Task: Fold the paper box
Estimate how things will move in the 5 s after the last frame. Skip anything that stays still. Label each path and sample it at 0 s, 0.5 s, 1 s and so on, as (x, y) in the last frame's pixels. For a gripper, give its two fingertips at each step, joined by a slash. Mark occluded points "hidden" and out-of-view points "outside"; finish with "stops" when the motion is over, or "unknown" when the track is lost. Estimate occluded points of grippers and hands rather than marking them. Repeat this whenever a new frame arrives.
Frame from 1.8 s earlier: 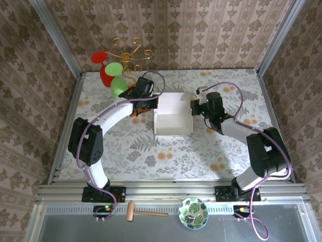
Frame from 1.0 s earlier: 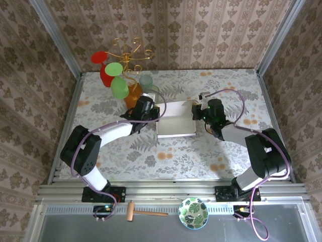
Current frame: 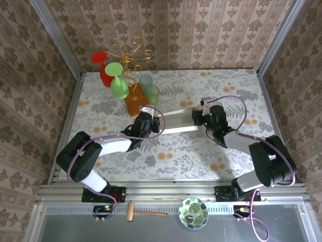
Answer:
white paper box: (178, 121) (181, 126) (182, 130) (183, 131) (185, 130) stops
robot's left gripper: (157, 118)/(158, 118) (161, 121)/(161, 121) (163, 121)/(163, 121) (164, 122)/(164, 122) (164, 123)/(164, 123) (164, 123)/(164, 123) (164, 123)/(164, 123) (159, 125)/(165, 127) (149, 117)/(153, 116) (162, 123)/(167, 121) (163, 124)/(169, 122)
robot's right gripper: (193, 111)/(195, 110) (195, 114)/(201, 114) (198, 117)/(204, 118) (198, 124)/(204, 127) (201, 120)/(204, 125) (194, 113)/(195, 120) (192, 118)/(193, 119) (193, 123)/(193, 123) (194, 126)/(194, 126) (195, 131)/(195, 131) (196, 132)/(196, 132)

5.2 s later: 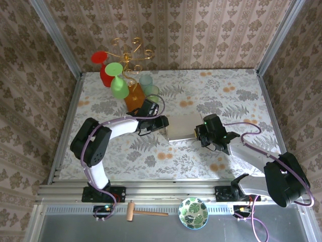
white paper box: (185, 128) (186, 128) (187, 129) (187, 130) (185, 131) (183, 130) (182, 128) (179, 126) (177, 122) (176, 123) (174, 124)
robot's left gripper: (161, 126)/(167, 124) (167, 127)/(170, 126) (169, 127)/(169, 127) (168, 127)/(168, 127) (166, 127)/(166, 126) (165, 126)/(165, 126) (163, 125)/(163, 125) (158, 123)/(162, 121) (146, 115)/(150, 111) (145, 127)/(147, 119) (154, 130)/(154, 120)
robot's right gripper: (196, 132)/(196, 132) (197, 136)/(197, 136) (198, 134)/(201, 140) (209, 123)/(215, 130) (200, 128)/(206, 133) (197, 128)/(203, 132) (193, 124)/(197, 129) (192, 123)/(195, 127) (192, 119)/(194, 124) (193, 122)/(194, 127) (191, 121)/(192, 126)

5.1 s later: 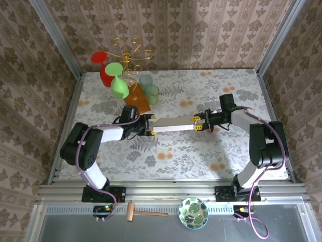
white paper box: (174, 125) (174, 124) (171, 124) (164, 124) (160, 125) (156, 126) stops
robot's left gripper: (156, 130)/(155, 119) (161, 127)/(160, 120) (159, 128)/(159, 123) (143, 131)/(142, 126) stops
robot's right gripper: (191, 121)/(192, 126) (190, 121)/(191, 126) (191, 116)/(194, 127) (197, 108)/(200, 112) (183, 116)/(188, 114) (178, 118)/(182, 116) (177, 118)/(181, 116) (177, 117)/(179, 116) stops

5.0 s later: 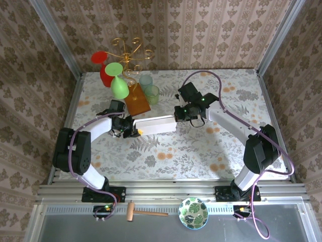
robot's left gripper: (141, 133)/(141, 128) (142, 131)/(141, 126) (140, 133)/(139, 125) (130, 130)/(131, 122) (124, 117)/(130, 115) (131, 117)/(137, 119) (131, 116)/(136, 118) (134, 117)/(136, 117) (135, 116)/(136, 116) (137, 118)/(138, 118) (139, 118)/(140, 118)

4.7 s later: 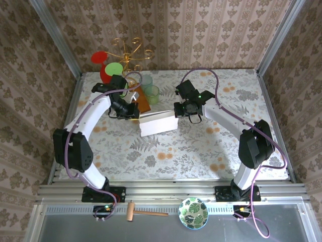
robot's left gripper: (138, 119)/(139, 119) (140, 119)/(140, 119) (141, 119)/(141, 119) (141, 123)/(141, 123) (142, 125)/(142, 125) (142, 125)/(142, 125) (140, 124)/(146, 123) (134, 119)/(138, 115) (136, 133)/(138, 123) (135, 130)/(135, 118) (141, 128)/(140, 118)

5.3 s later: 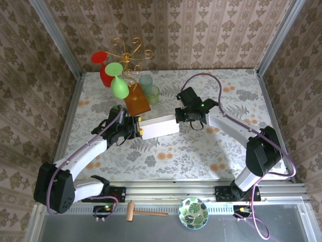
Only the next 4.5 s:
robot's right gripper: (179, 116)/(179, 116) (179, 117)/(179, 117) (175, 118)/(182, 118) (180, 111)/(187, 118) (177, 114)/(181, 124) (178, 117)/(179, 121) (177, 117)/(178, 119) stops

